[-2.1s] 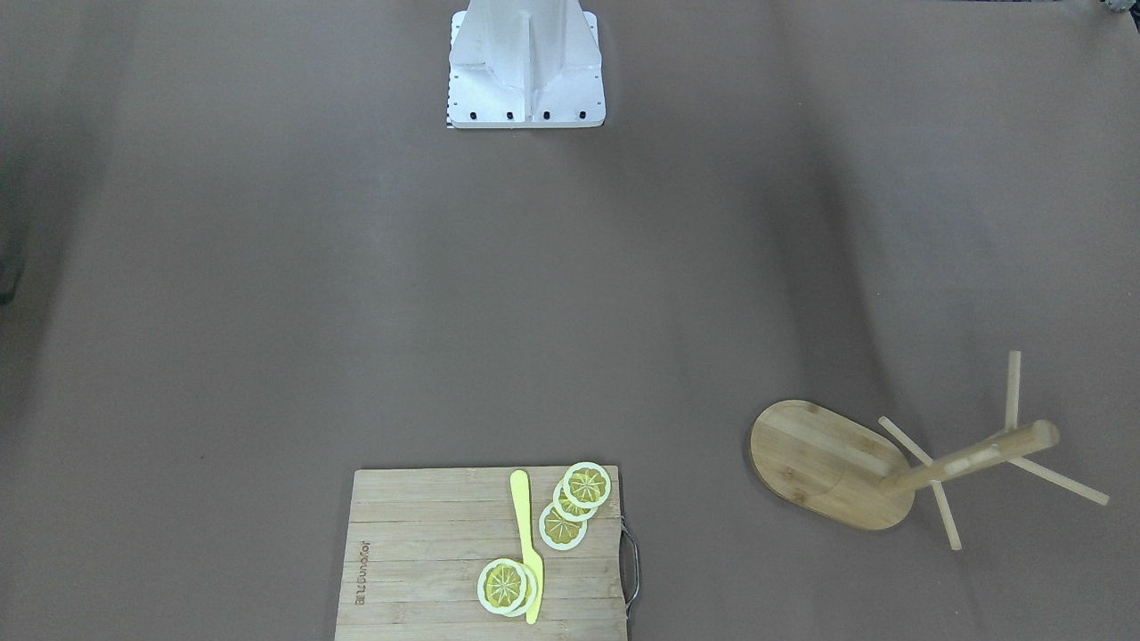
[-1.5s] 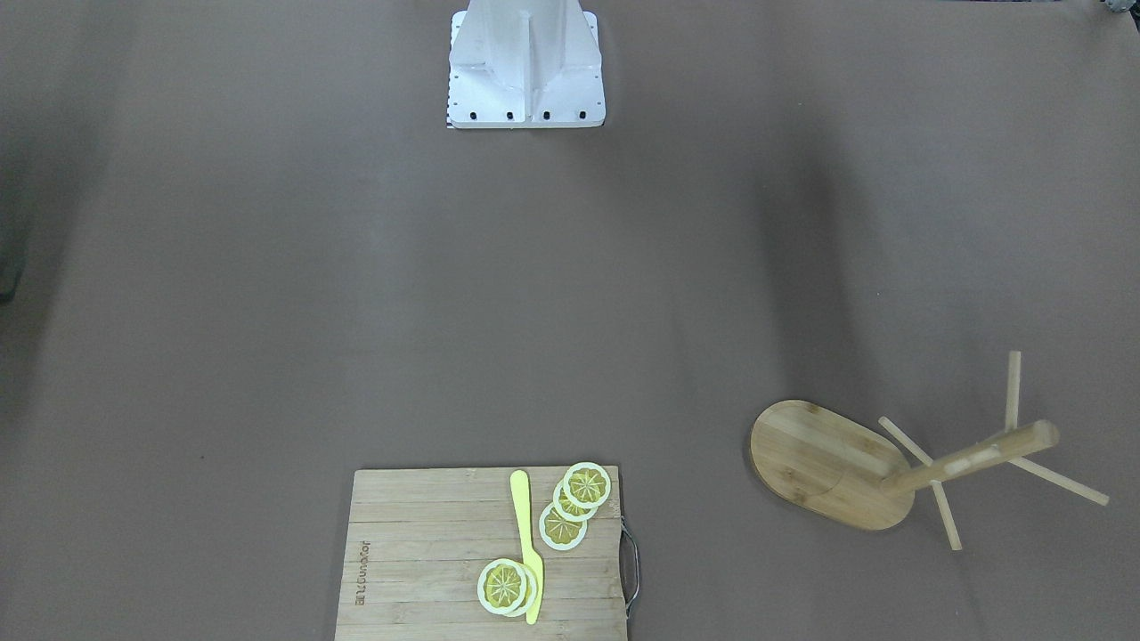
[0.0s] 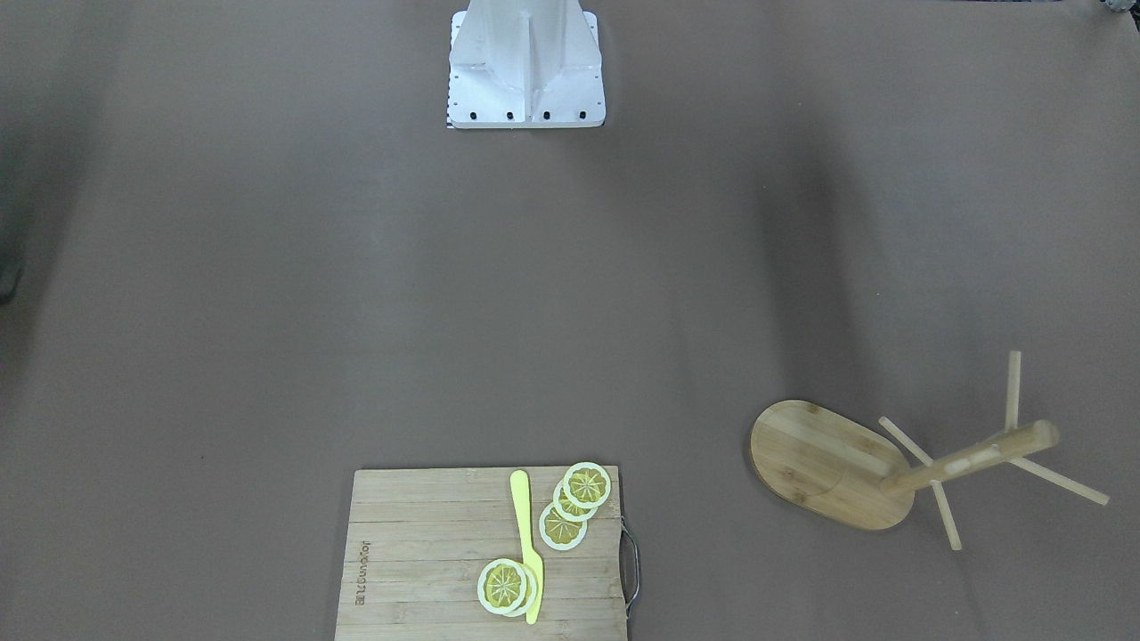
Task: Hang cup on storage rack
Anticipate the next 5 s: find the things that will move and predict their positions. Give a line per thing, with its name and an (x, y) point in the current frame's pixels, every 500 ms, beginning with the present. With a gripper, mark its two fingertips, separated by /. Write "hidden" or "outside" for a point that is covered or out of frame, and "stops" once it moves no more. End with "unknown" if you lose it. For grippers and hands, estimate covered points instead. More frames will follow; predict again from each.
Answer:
blue mug: hidden hidden hidden hidden (148, 310) (406, 289) (454, 276) (496, 263) (518, 256) stops
robot's left gripper: outside outside outside outside outside outside outside outside outside/(1117, 225) (1108, 268)/(1048, 233) (916, 288)/(874, 235)
robot's right gripper: outside outside outside outside (117, 334)/(114, 336) (367, 307)/(365, 309) (475, 273)/(473, 274) (495, 263)/(486, 268) (491, 240)/(442, 268) (391, 268)/(324, 298) (306, 295)/(233, 322)

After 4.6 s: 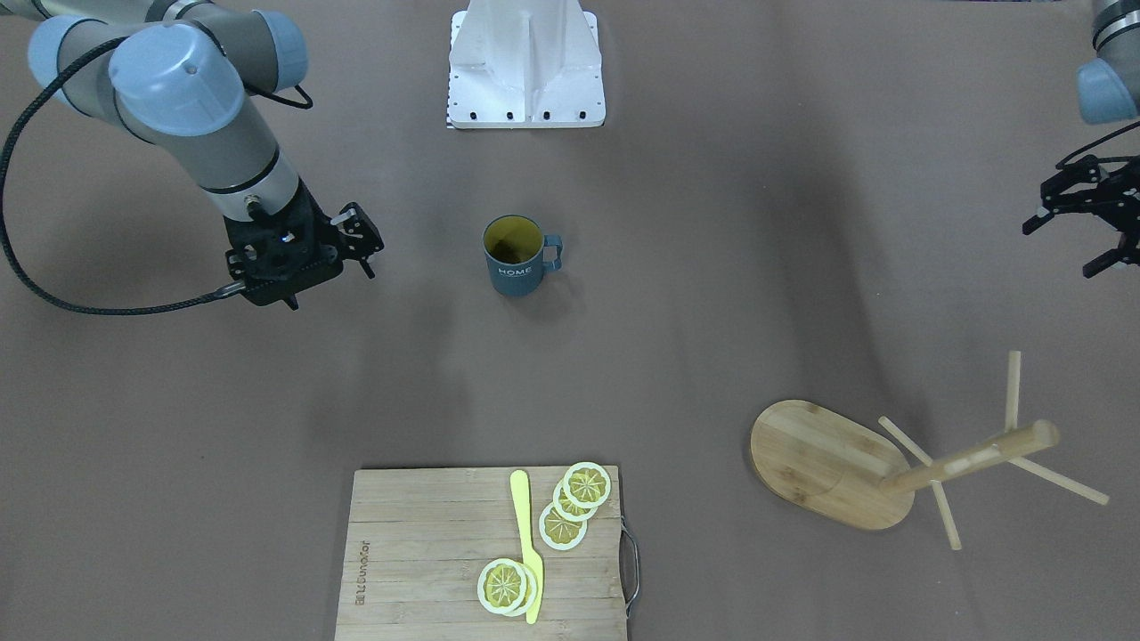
blue mug: (518, 256) (518, 256) (518, 256) (518, 256) (518, 256) (518, 256) (520, 256) (550, 268) (644, 314) (738, 360) (815, 397)
robot's left gripper: (1082, 272)/(1025, 233) (859, 289)/(821, 234) (676, 275)/(645, 221) (601, 279)/(579, 229) (587, 287)/(571, 239) (569, 293)/(554, 245) (555, 281)/(547, 257) (564, 275)/(558, 264) (649, 318)/(639, 309) (736, 325)/(731, 321) (798, 351)/(805, 354)
robot's right gripper: (370, 275)/(301, 305) (287, 299)/(213, 326) (233, 307)/(155, 335) (212, 311)/(132, 337) stops

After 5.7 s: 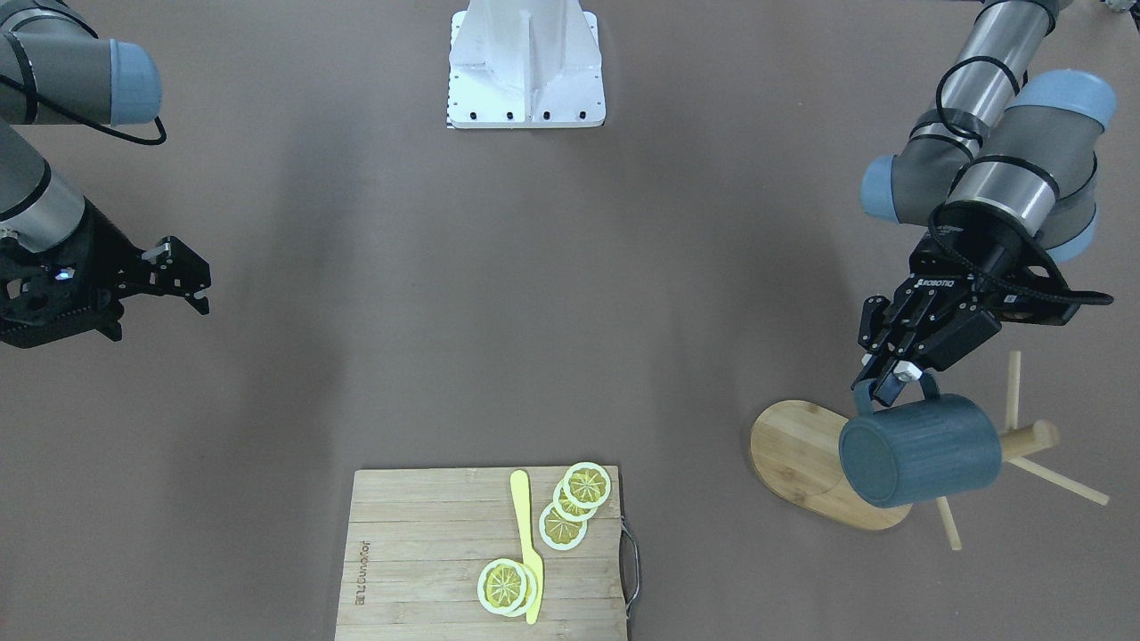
blue mug: (921, 447) (921, 447) (921, 445) (922, 441) (923, 440) (930, 460) (938, 480) (936, 480) (933, 478) (929, 472) (927, 469)
robot's left gripper: (863, 397)/(878, 401) (862, 402)/(876, 407) (875, 400)/(890, 406) (878, 398)/(892, 404) (878, 394)/(894, 400) (871, 386)/(908, 402) (895, 358)/(969, 386) (1013, 323)/(1074, 332) outside outside outside
robot's right gripper: (204, 312)/(122, 337) (203, 312)/(121, 337) (205, 312)/(123, 337) (207, 311)/(125, 336) (208, 310)/(127, 336) (209, 311)/(127, 336) (209, 311)/(127, 337) (200, 313)/(118, 338) (121, 326)/(31, 347) outside outside

